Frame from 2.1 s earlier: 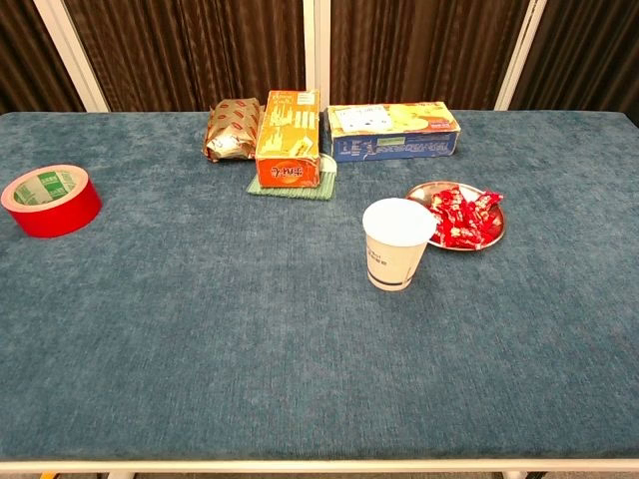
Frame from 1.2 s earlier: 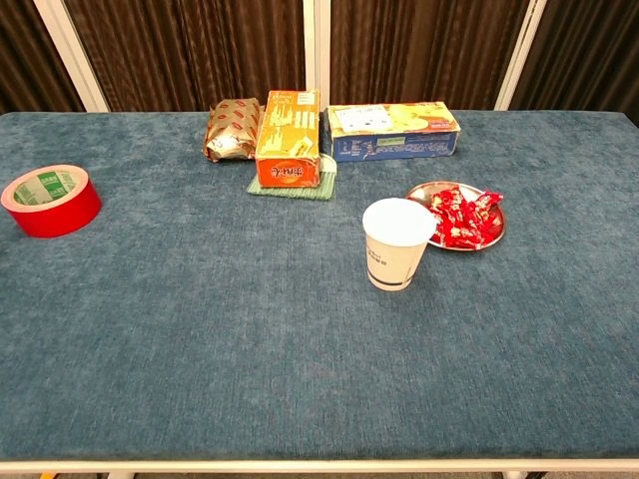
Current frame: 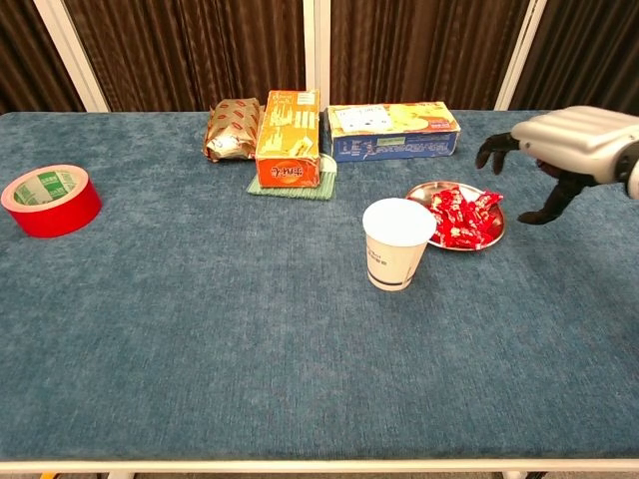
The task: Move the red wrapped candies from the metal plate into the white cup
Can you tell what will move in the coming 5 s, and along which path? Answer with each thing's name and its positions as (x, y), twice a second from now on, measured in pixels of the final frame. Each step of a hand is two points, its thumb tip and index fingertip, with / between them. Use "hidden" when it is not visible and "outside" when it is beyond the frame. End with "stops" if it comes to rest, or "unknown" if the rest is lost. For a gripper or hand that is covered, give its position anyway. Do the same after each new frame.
red wrapped candy: (477, 217) (477, 217) (477, 217) (475, 218) (473, 219) (477, 222) (475, 213) (470, 158) (439, 176) (422, 204) hidden
red wrapped candy: (486, 203) (486, 203) (486, 203) (484, 204) (484, 207) (530, 259) (574, 284) stops
red wrapped candy: (463, 237) (463, 237) (463, 237) (461, 237) (460, 237) (459, 269) (465, 286) stops
red wrapped candy: (471, 230) (471, 230) (471, 230) (467, 231) (465, 230) (461, 261) stops
right robot hand: (520, 219)/(479, 166) (492, 232)/(452, 180) (489, 239)/(448, 187) (483, 237)/(446, 193) (481, 236)/(445, 199) (471, 233)/(467, 222) (468, 225)/(469, 216) (453, 167)/(464, 160) (417, 185)/(432, 178) (404, 215)/(405, 198) (416, 210)/(391, 182)

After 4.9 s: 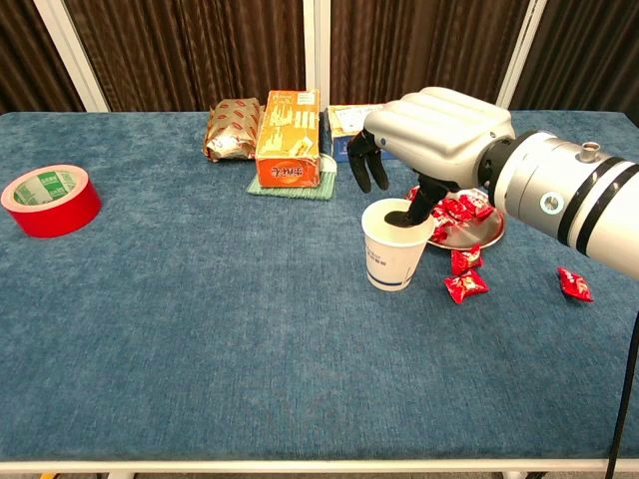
right robot hand: (387, 218)/(365, 190) (528, 178)/(491, 150) (604, 256)/(562, 237) (600, 283)/(559, 264) (598, 287)/(565, 272) (589, 292)/(568, 279) (573, 273)/(576, 266) (594, 287)/(570, 273) (578, 282)/(541, 266) (589, 291)/(551, 276) (585, 296)/(553, 281)

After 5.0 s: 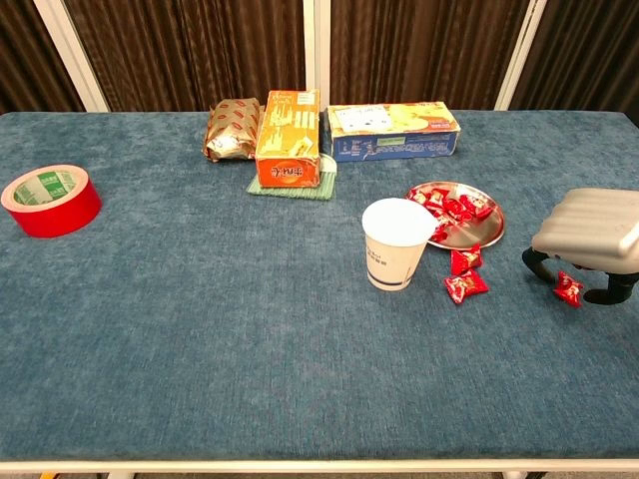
red wrapped candy: (568, 289) (570, 291) (567, 281) (528, 219) (443, 193) hidden hidden hidden hidden hidden hidden
right robot hand: (585, 296)/(553, 281) (581, 297)/(557, 285) (578, 287)/(556, 274) (539, 225)/(519, 210) (449, 202)/(428, 185) (413, 214)/(384, 189) (480, 241)/(449, 211) (489, 284)/(459, 256) (486, 295)/(458, 271) (482, 296)/(461, 275) (477, 291)/(470, 275)

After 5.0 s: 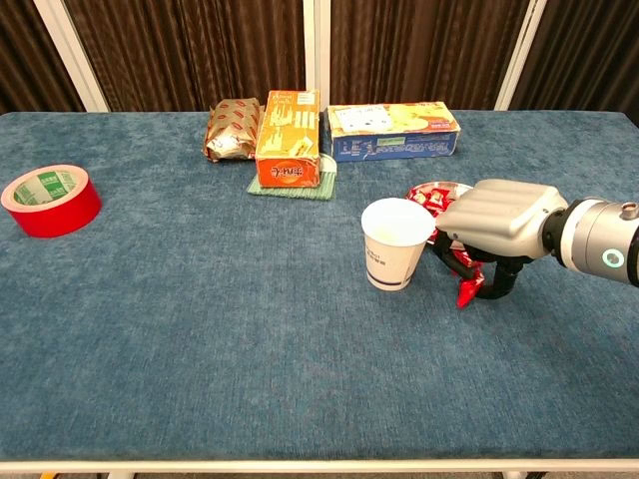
red wrapped candy: (469, 287) (466, 227) (405, 208) (393, 234) stops
red wrapped candy: (465, 259) (465, 259) (465, 259) (465, 259) (465, 259) (465, 259) (466, 260) (467, 261) (464, 250) (457, 221) (423, 193)
right robot hand: (477, 291)/(470, 275) (475, 231)/(469, 213) (414, 212)/(409, 194) (434, 223)/(413, 200) (482, 235)/(461, 212) (488, 260)/(467, 237) (484, 272)/(465, 249) (479, 273)/(463, 252) (473, 259)/(461, 241) (467, 228)/(457, 208) (431, 202)/(423, 184)

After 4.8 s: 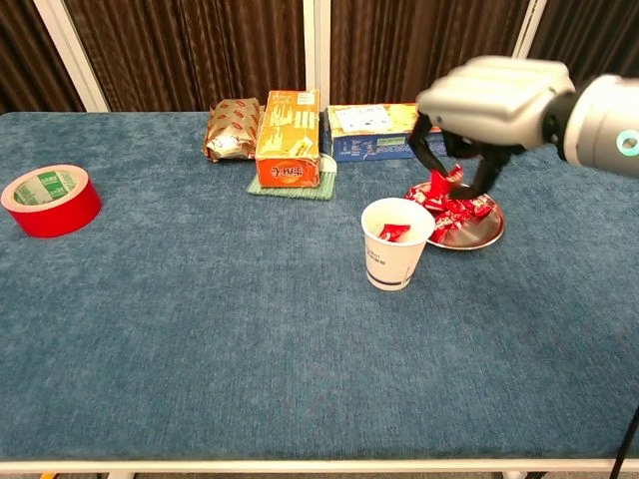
red wrapped candy: (444, 183) (390, 208) (387, 239) stops
right robot hand: (451, 193)/(444, 175) (399, 217)/(391, 198) (414, 204)/(388, 180) (491, 207)/(473, 184) (470, 218)/(447, 195) (457, 223)/(432, 199) (454, 219)/(432, 194) (450, 228)/(428, 199) (452, 236)/(428, 207) (455, 237)/(432, 210) (449, 232)/(433, 209)

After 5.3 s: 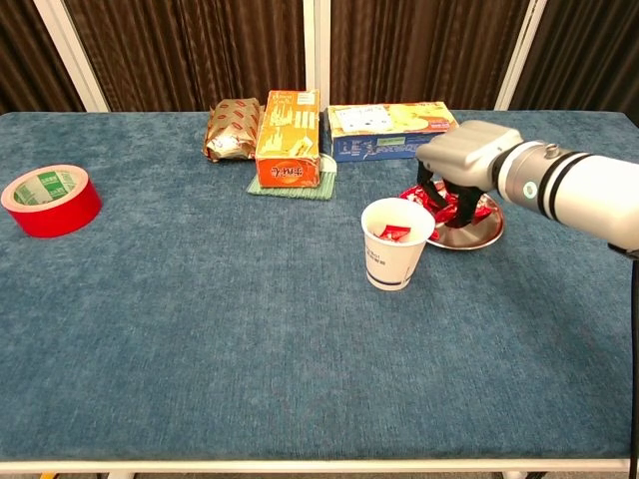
red wrapped candy: (445, 213) (439, 189) (410, 203) (385, 237) stops
right robot hand: (450, 223)/(442, 205) (445, 198)/(438, 179) (416, 213)/(407, 193) (429, 201)/(409, 169) (454, 188)/(435, 160) (480, 206)/(460, 185) (471, 219)/(450, 197) (462, 224)/(441, 203) (457, 223)/(435, 206) (460, 219)/(450, 203) (458, 207)/(451, 190)

